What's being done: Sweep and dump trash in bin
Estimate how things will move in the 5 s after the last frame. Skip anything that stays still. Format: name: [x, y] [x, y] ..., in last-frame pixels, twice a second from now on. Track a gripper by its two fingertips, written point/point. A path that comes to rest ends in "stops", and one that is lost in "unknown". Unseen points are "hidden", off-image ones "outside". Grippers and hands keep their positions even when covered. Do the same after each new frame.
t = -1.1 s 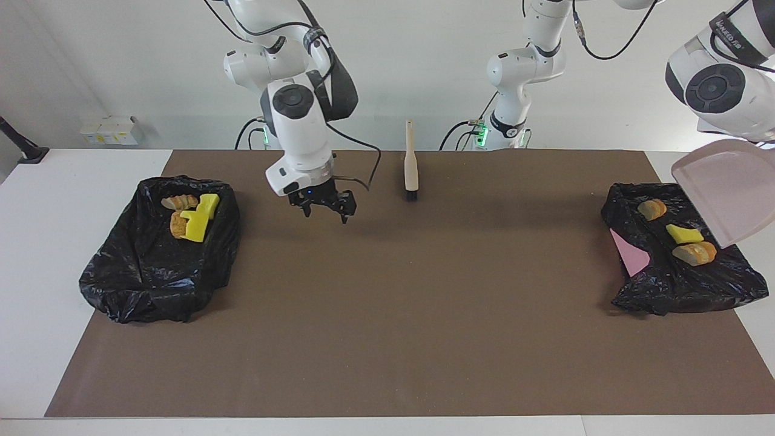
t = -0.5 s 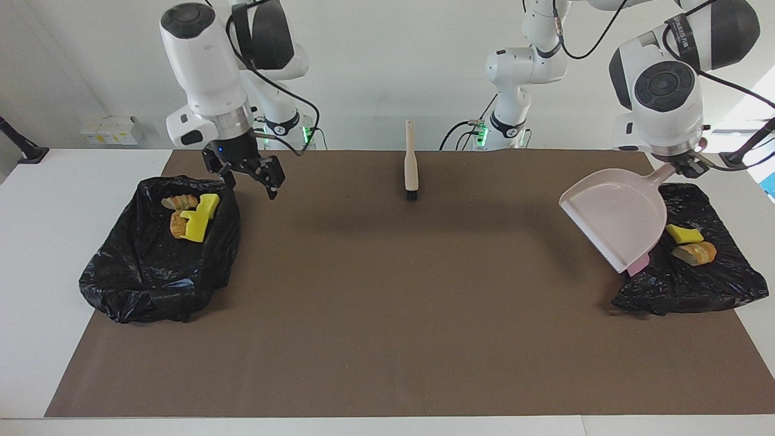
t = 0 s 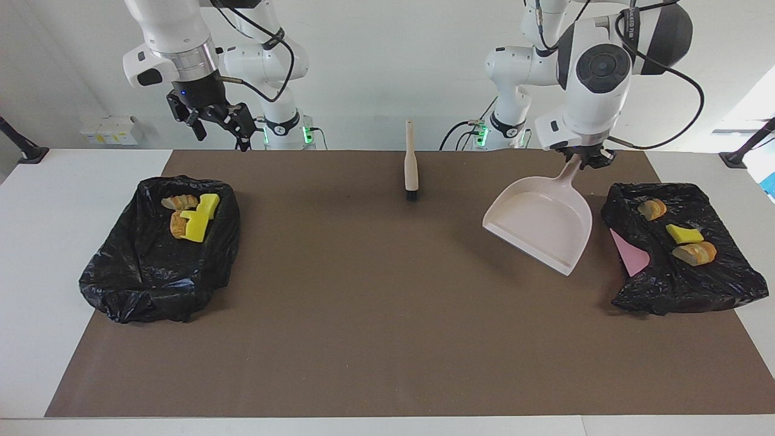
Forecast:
pale pink dustpan: [541, 219] [489, 220] [439, 243] [407, 260] stops
robot's left gripper: [574, 160]/[587, 166] [501, 163]/[514, 166] [435, 185]/[446, 187] [408, 216]/[419, 218] [401, 219]/[429, 221] [443, 240]/[476, 238] [495, 244]/[531, 244] [545, 236]/[584, 239] [587, 204]/[628, 206] [599, 145]/[642, 146] [599, 144]/[642, 144]
robot's right gripper: [205, 139]/[245, 149] [184, 138]/[226, 146] stops

